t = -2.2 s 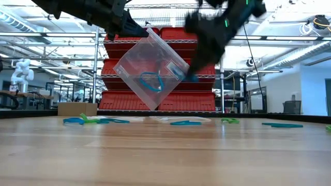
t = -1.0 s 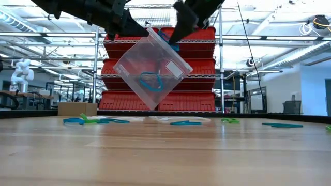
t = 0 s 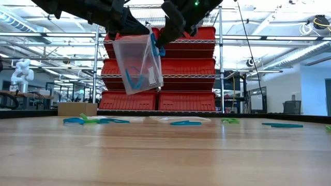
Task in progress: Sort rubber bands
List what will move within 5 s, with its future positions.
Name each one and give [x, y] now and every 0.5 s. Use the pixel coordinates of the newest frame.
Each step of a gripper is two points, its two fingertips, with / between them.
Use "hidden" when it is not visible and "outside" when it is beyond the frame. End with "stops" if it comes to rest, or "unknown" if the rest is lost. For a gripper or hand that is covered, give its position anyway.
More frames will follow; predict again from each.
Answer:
clear zipper bag: [139, 62] [143, 66] [151, 66] [149, 65] [145, 64] [144, 62] [162, 60] [161, 62] [157, 63] [158, 59] [159, 55]
blue rubber band: [134, 78] [139, 81] [149, 82] [146, 82] [142, 80] [144, 79] [168, 75] [164, 78] [154, 83] [157, 80] [159, 76]
blue rubber band: [157, 45] [158, 44] [163, 38] [163, 41] [161, 47] [160, 47] [161, 36] [163, 35] [164, 36] [166, 31] [167, 30]
robot's left gripper: [148, 32]/[148, 32] [148, 33]/[148, 33] [148, 32]/[148, 32] [148, 32]/[148, 32] [148, 31]/[148, 31] [149, 30]/[149, 30] [149, 30]/[149, 30] [150, 28]/[150, 28] [150, 28]/[150, 28] [151, 24]/[151, 24] [151, 20]/[151, 20]
robot's right gripper: [156, 44]/[156, 44] [157, 41]/[157, 41] [163, 36]/[163, 36] [165, 37]/[165, 37] [161, 45]/[161, 45] [152, 47]/[153, 47] [154, 32]/[159, 32] [162, 26]/[166, 27] [190, 29]/[193, 32] [193, 53]/[196, 59] [192, 49]/[193, 49]

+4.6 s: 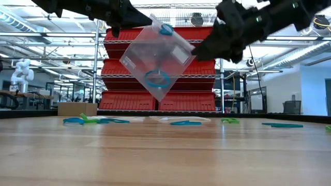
clear zipper bag: [158, 58] [160, 54] [164, 51] [168, 49] [170, 47] [157, 46] [144, 45] [139, 44] [140, 43] [140, 42] [142, 44]
blue rubber band: [157, 79] [160, 75] [166, 73] [172, 71] [175, 69] [160, 67] [145, 65] hidden hidden hidden [141, 64]
blue rubber band: [166, 30] [167, 30] [169, 44] [171, 60] [173, 73] hidden hidden hidden hidden hidden [137, 64]
blue rubber band: [74, 121] [74, 121] [74, 121] [74, 121] [74, 121] [74, 121] [74, 121] [74, 121] [74, 121] [82, 92] [94, 45]
robot's left gripper: [151, 22]/[151, 22] [152, 19]/[152, 19] [155, 16]/[155, 16] [160, 19]/[160, 19] [155, 18]/[155, 18] [142, 20]/[142, 20] [130, 11]/[130, 11] [128, 6]/[128, 6] [128, 6]/[128, 6] [128, 7]/[128, 7] [132, 12]/[132, 12]
robot's right gripper: [192, 54]/[197, 60] [192, 47]/[192, 47] [191, 23]/[191, 23] [189, 23]/[189, 23] [190, 23]/[193, 26] [188, 10]/[190, 19] [138, 59]/[144, 65] [76, 94]/[87, 92] [73, 120]/[77, 118] [80, 88]/[80, 88] [111, 4]/[111, 4]

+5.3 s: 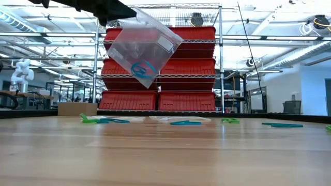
clear zipper bag: [145, 48] [148, 40] [148, 38] [149, 35] [149, 35] [150, 33] [151, 35] [154, 36] [156, 32] [154, 29] [145, 28]
blue rubber band: [144, 70] [147, 61] [146, 60] [147, 57] [146, 57] [148, 55] [149, 57] [152, 60] [155, 56] [152, 51] [140, 47]
blue rubber band: [139, 70] [143, 63] [142, 61] [142, 58] [142, 58] [144, 56] [145, 58] [148, 60] [151, 57] [148, 52] [135, 48]
robot's left gripper: [135, 15]/[135, 15] [136, 2]/[136, 2] outside outside outside outside outside [142, 1]/[142, 1] outside outside outside

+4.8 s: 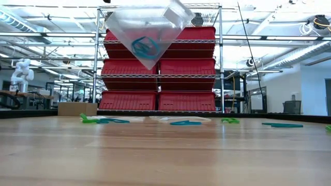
clear zipper bag: [150, 27] [139, 29] [143, 30] [147, 31] [154, 32] [164, 40] [160, 54] [153, 66] [151, 64] [149, 62] [151, 61]
blue rubber band: [145, 48] [131, 47] [135, 51] [139, 56] [151, 57] [160, 68] [153, 86] [145, 100] [143, 99] [142, 97] [145, 96]
blue rubber band: [141, 49] [126, 47] [130, 51] [133, 56] [147, 58] [155, 68] [147, 86] [138, 101] [136, 99] [135, 97] [138, 96]
blue rubber band: hidden [164, 2] [161, 5] [158, 9] [162, 17] [170, 47] [167, 69] [161, 84] [159, 83] [157, 82] [161, 80]
robot's left gripper: outside outside outside outside outside outside [152, 17]/[152, 17] [143, 18]/[143, 18] [143, 13]/[143, 13] [143, 14]/[143, 14] [144, 10]/[144, 10]
robot's right gripper: outside outside outside outside/[165, 9] outside/[174, 10] outside [230, 40]/[230, 40] [219, 84]/[219, 84] [203, 60]/[204, 61] [190, 52]/[195, 61] [194, 65]/[194, 65]

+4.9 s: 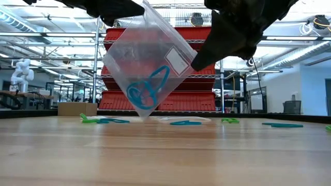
clear zipper bag: [149, 61] [156, 62] [160, 68] [156, 66] [153, 63] [149, 61] [148, 63] [151, 66] [149, 69] [145, 72] [144, 73]
blue rubber band: [142, 95] [156, 98] [171, 102] [168, 99] [165, 96] [163, 93] [164, 93] [168, 95] [164, 99] [158, 104] [157, 105]
blue rubber band: [135, 95] [151, 100] [167, 107] [164, 103] [161, 100] [158, 96] [160, 96] [164, 98] [160, 103] [154, 108] [154, 109]
blue rubber band: [159, 80] [171, 80] [182, 78] [178, 75] [174, 72] [170, 69] [171, 68] [171, 70] [165, 76] [158, 82] [157, 83]
robot's left gripper: [144, 11]/[144, 11] [139, 18]/[139, 18] [134, 29]/[133, 28] outside [161, 16]/[158, 9] [184, 24]/[182, 19] [192, 32]/[191, 28] [193, 34]/[193, 33] [190, 37]/[190, 37] [183, 46]/[183, 45] [185, 43]/[185, 42]
robot's right gripper: [194, 66]/[196, 68] [212, 64]/[212, 64] [213, 50]/[213, 50] [220, 34]/[220, 34] [199, 43]/[199, 43] [197, 43]/[197, 43] [196, 42]/[196, 42] [194, 40]/[194, 40] [195, 41]/[195, 41] [198, 43]/[198, 43] [193, 35]/[194, 40]

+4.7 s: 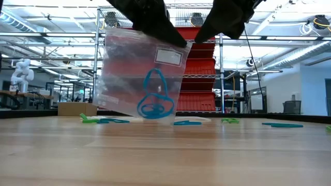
clear zipper bag: [143, 74] [144, 73] [145, 72] [141, 74] [140, 74] [140, 73] [141, 70] [140, 62] [143, 58] [149, 64] [153, 67]
blue rubber band: [156, 106] [158, 105] [161, 103] [152, 107] [152, 107] [154, 105] [154, 101] [156, 92] [165, 87] [175, 90] [182, 88]
blue rubber band: [152, 110] [155, 108] [158, 107] [149, 111] [149, 110] [150, 108] [151, 104] [151, 95] [162, 90] [172, 93] [180, 92]
blue rubber band: [156, 84] [158, 83] [160, 81] [152, 86] [147, 89] [148, 88] [147, 85] [145, 78] [151, 75] [158, 80] [164, 83]
robot's left gripper: [183, 45]/[183, 45] [185, 42]/[185, 42] [186, 40]/[186, 40] [180, 48]/[179, 48] [181, 45]/[181, 45] [183, 43]/[182, 43] [181, 35]/[181, 35] [178, 30]/[177, 30] [186, 14]/[186, 13] stops
robot's right gripper: [197, 41]/[197, 41] [192, 37]/[192, 42] [190, 49]/[190, 49] [198, 51]/[198, 51] [190, 40]/[191, 44] [187, 44]/[187, 45] [191, 49]/[191, 49] [201, 44]/[201, 44] [217, 52]/[217, 52] [192, 33]/[192, 36] [185, 24]/[185, 32]

